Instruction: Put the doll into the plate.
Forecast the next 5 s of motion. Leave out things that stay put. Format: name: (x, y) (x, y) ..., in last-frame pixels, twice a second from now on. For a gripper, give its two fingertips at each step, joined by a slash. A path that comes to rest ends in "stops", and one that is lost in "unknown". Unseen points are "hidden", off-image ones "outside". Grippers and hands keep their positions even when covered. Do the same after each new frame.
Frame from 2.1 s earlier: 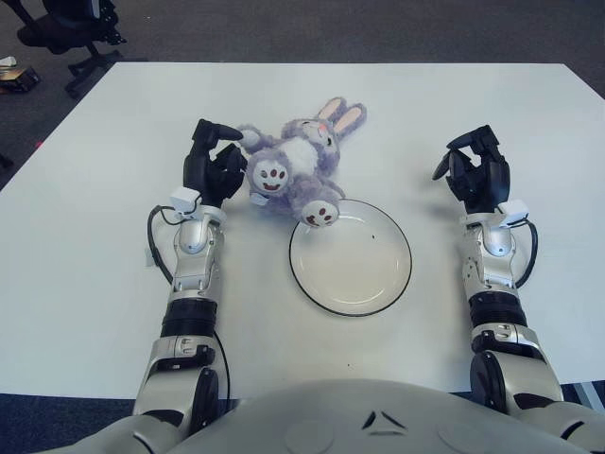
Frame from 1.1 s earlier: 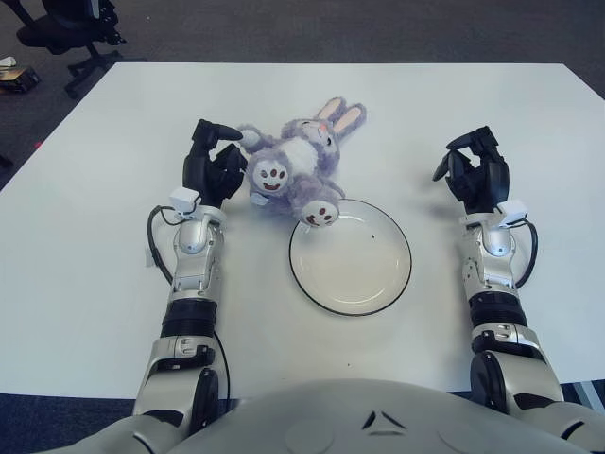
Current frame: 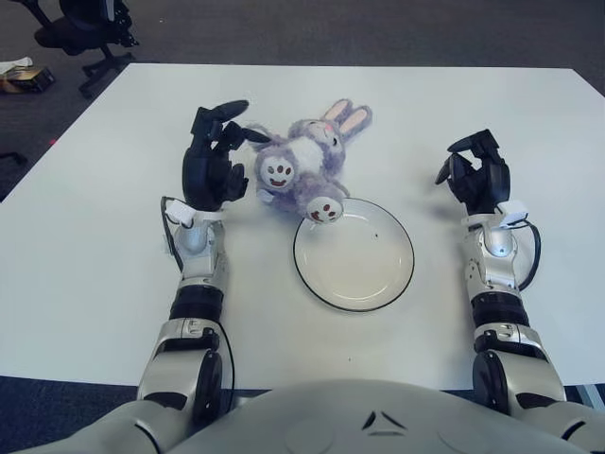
purple plush rabbit doll: (306, 161) (308, 160) (307, 159) (299, 159) (294, 158) (293, 155) (293, 150) stops
left gripper: (244, 184)/(249, 103) (243, 189)/(237, 87) (261, 207)/(267, 101) (285, 227)/(296, 120) (299, 242)/(296, 133) (297, 244)/(286, 135) (294, 230)/(275, 132) (291, 214)/(264, 128) (288, 204)/(262, 127) (284, 195)/(260, 127) (281, 188)/(259, 126)
right gripper: (452, 158)/(448, 149) (454, 158)/(450, 149) (449, 159)/(445, 151) (439, 159)/(435, 151) (441, 158)/(438, 151) stops

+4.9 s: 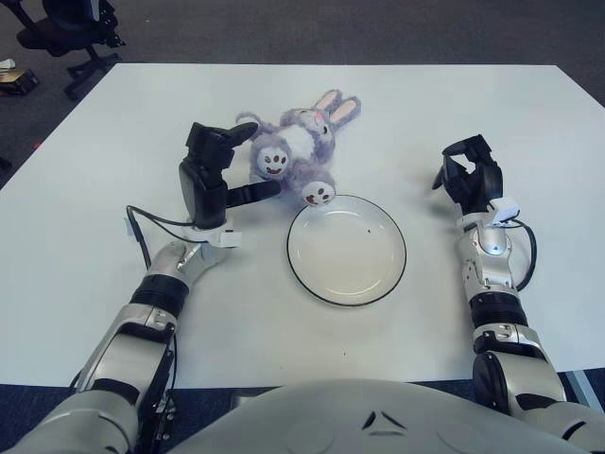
left gripper: (281, 187)/(258, 126) (284, 191)/(265, 126) (288, 194)/(272, 127) (294, 194)/(284, 128) (295, 197)/(289, 131) (294, 196)/(290, 132) (292, 194)/(288, 139) (289, 192)/(286, 143) (287, 189)/(282, 142) (279, 192)/(283, 145) (270, 198)/(284, 149)

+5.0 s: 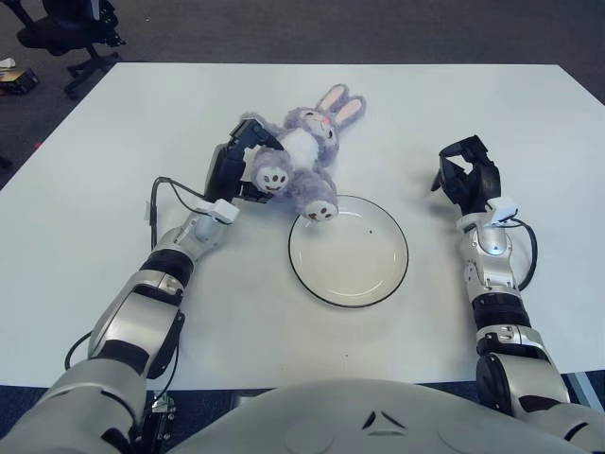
purple plush rabbit doll: (302, 154) (303, 155) (310, 154) (313, 154) (314, 154) (315, 154) stops
left gripper: (270, 198)/(284, 149) (266, 188)/(275, 135) (270, 183)/(280, 133) (274, 183)/(282, 135) (275, 184)/(284, 135) (277, 184)/(286, 135) (279, 184)/(288, 136) (280, 185)/(290, 137) (282, 185)/(293, 138) (284, 186)/(297, 139) (286, 187)/(300, 140)
right gripper: (441, 159)/(439, 154) (441, 163)/(439, 157) (433, 165)/(431, 159) (411, 169)/(416, 159) (390, 176)/(399, 159) (370, 174)/(370, 138) (365, 175)/(362, 129) (362, 171)/(354, 122) (358, 166)/(345, 114) (356, 153)/(343, 100) (350, 144)/(335, 89)

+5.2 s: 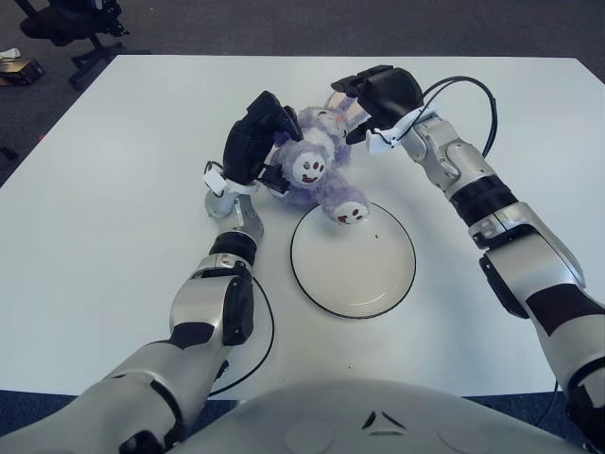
purple plush rabbit doll: (320, 155) (321, 155) (322, 155) (323, 155) (323, 155) (323, 155) (324, 154) (326, 154) (330, 157) (335, 158) (343, 154)
right gripper: (346, 141)/(331, 85) (342, 143)/(323, 90) (340, 148)/(318, 95) (342, 160)/(312, 108) (344, 168)/(309, 113) (343, 172)/(308, 115) (341, 169)/(310, 115) (340, 164)/(317, 115) (347, 164)/(326, 118) (354, 164)/(336, 121) (366, 163)/(349, 119)

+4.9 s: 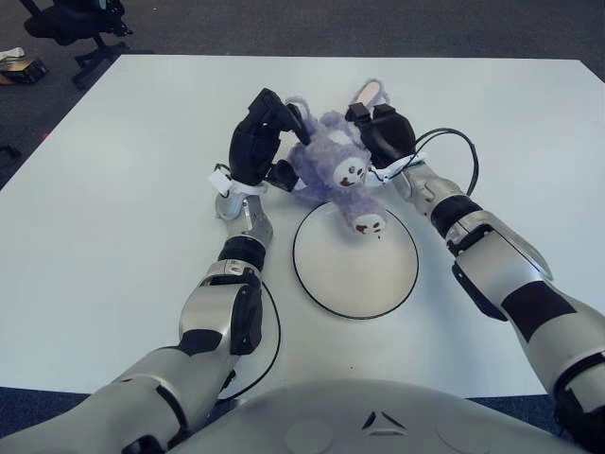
purple plush rabbit doll: (341, 156) (349, 147) (354, 141) (360, 138) (366, 137) (371, 139) (367, 143) (360, 147) stops
left gripper: (294, 184)/(309, 145) (294, 184)/(309, 145) (293, 183)/(307, 143) (299, 184)/(312, 140) (310, 189)/(326, 140) (320, 193)/(336, 143) (320, 188)/(331, 136) (320, 179)/(329, 127) (324, 177)/(333, 126) (327, 175)/(336, 125) (328, 173)/(338, 124)
right gripper: (364, 164)/(346, 119) (373, 161)/(358, 115) (377, 158)/(368, 111) (381, 156)/(376, 109) (386, 156)/(384, 109) (385, 151)/(389, 110) (380, 160)/(398, 115) (377, 149)/(395, 115) (383, 127)/(406, 92) (389, 117)/(416, 76) (393, 126)/(413, 80)

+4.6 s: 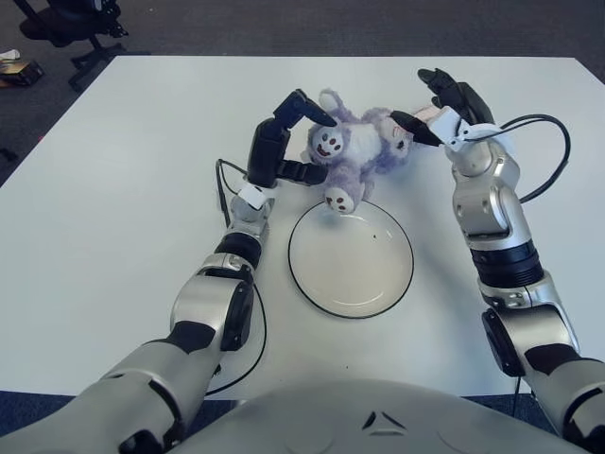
left gripper: (327, 175)/(337, 125) (329, 173)/(338, 124) (330, 171)/(339, 122) (332, 169)/(340, 121) (334, 169)/(341, 120) stops
right gripper: (390, 114)/(418, 73) (394, 128)/(412, 81) (398, 142)/(405, 90) (402, 156)/(399, 98) (405, 164)/(394, 110) (405, 166)/(390, 114) (403, 162)/(387, 110) (400, 154)/(384, 98) (396, 147)/(382, 87) (392, 147)/(378, 87) (387, 149)/(370, 89)

